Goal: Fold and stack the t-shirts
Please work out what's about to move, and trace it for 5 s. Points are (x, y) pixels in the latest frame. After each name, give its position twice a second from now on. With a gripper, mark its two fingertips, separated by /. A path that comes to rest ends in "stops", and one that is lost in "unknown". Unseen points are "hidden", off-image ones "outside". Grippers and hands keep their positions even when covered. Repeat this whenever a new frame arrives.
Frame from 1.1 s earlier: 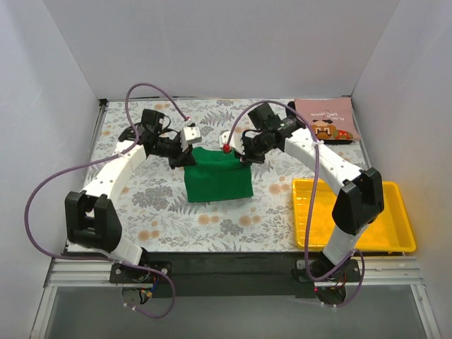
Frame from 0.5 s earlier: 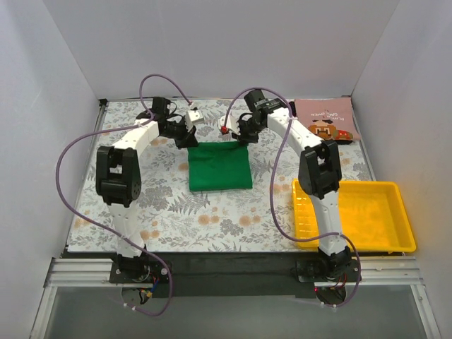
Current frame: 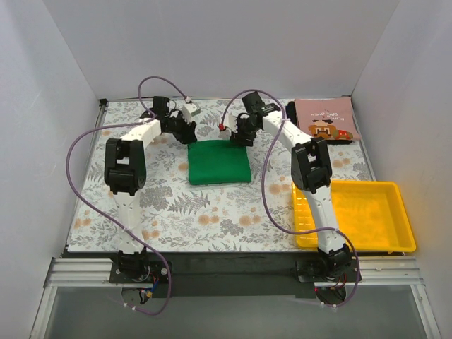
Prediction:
robot's left gripper: (192, 134)/(197, 140) (185, 123)/(196, 128) (212, 183)/(219, 173) (201, 182)/(207, 170) (208, 148)/(215, 139) (198, 147)/(202, 135) (201, 123)/(217, 135) (237, 174)/(239, 184) (244, 173)/(245, 177) (246, 169)/(247, 171) (246, 168)/(247, 169)
robot's right gripper: (241, 146)/(241, 133) (234, 130)/(245, 114) (222, 174)/(232, 174) (227, 173)/(236, 175) (218, 139)/(225, 137) (223, 142)/(230, 142) (241, 112)/(256, 105) (258, 144)/(274, 143) (255, 148)/(270, 150) (247, 154)/(259, 163) (231, 155)/(241, 166)

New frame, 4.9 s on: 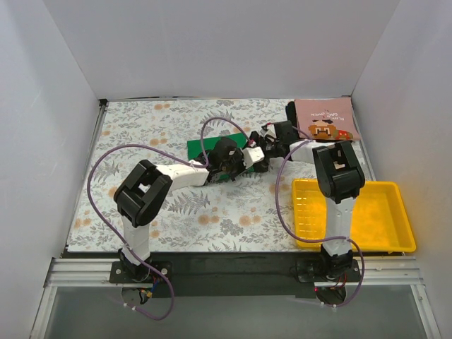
green t-shirt: (220, 158) (220, 158) (220, 157) (256, 135) (280, 122) (289, 112) (294, 105) (308, 105) (322, 111) (324, 117) (324, 117)
robot's left gripper: (246, 169)/(246, 170) (246, 168)/(246, 169) (230, 153)/(242, 164) (214, 152)/(230, 161) (209, 161)/(226, 169) (208, 160)/(225, 168) (208, 161)/(225, 169) (208, 161)/(225, 169) (207, 163)/(225, 170) (194, 135)/(212, 139) (150, 134)/(168, 131)
robot's right gripper: (235, 158)/(246, 169) (231, 148)/(238, 157) (234, 145)/(234, 145) (269, 121)/(269, 121) (291, 104)/(291, 104) (297, 93)/(297, 93) (301, 87)/(301, 87) (321, 88)/(321, 88) (337, 99)/(338, 98) (337, 88)/(361, 82) (308, 121)/(329, 113)

